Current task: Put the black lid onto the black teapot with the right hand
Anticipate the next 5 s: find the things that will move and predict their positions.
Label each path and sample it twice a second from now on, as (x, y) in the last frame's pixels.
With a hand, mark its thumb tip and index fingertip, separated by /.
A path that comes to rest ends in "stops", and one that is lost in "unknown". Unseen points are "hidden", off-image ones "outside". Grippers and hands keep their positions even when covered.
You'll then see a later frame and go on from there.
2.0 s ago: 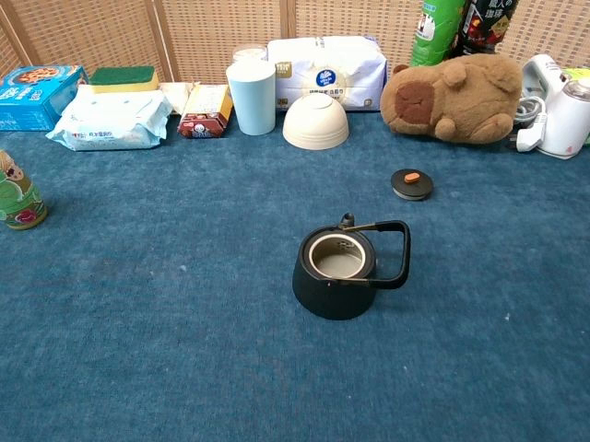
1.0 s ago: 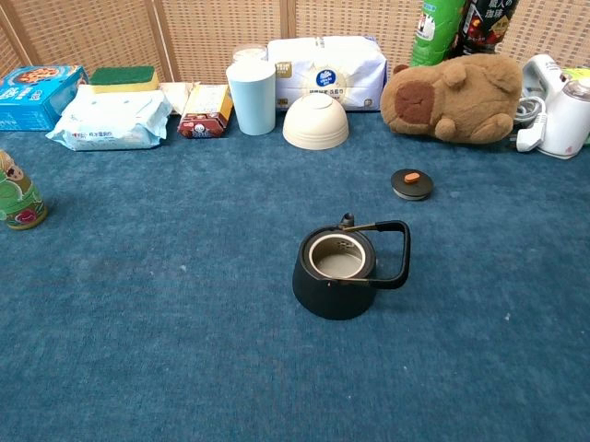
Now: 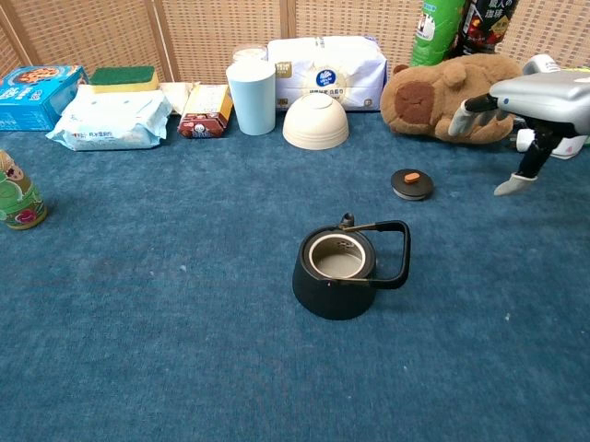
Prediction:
black lid with orange knob: (412, 184) (412, 184) (412, 184) (412, 184) (412, 184) (412, 184) (412, 185) (409, 181) (396, 164) (367, 180) (340, 202)
five-fingered robot hand: (496, 193)/(452, 134) (468, 201)/(434, 149) (441, 205)/(418, 159) (426, 203)/(408, 160) (420, 203)/(405, 162) (416, 204)/(403, 166) (417, 205)/(405, 169) (414, 201)/(402, 164) (405, 187)/(386, 146) (381, 206)/(351, 161) (355, 228)/(324, 181)

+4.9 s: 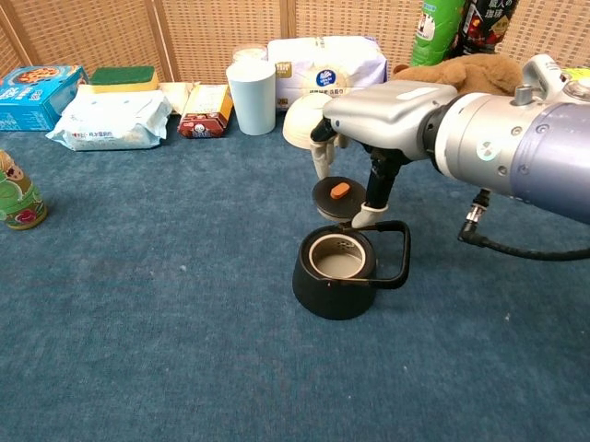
black lid with orange knob: (339, 199) (345, 213) (347, 237) (346, 248) (345, 246) (344, 248) (343, 249) (338, 250) stops
five-fingered robot hand: (354, 226)/(323, 178) (360, 239)/(328, 192) (363, 262)/(330, 216) (362, 273)/(329, 227) (360, 271)/(329, 225) (361, 267)/(325, 219) (354, 243)/(320, 194) (359, 239)/(326, 193) (360, 226)/(329, 180) (353, 224)/(323, 179) (377, 179)/(341, 121)

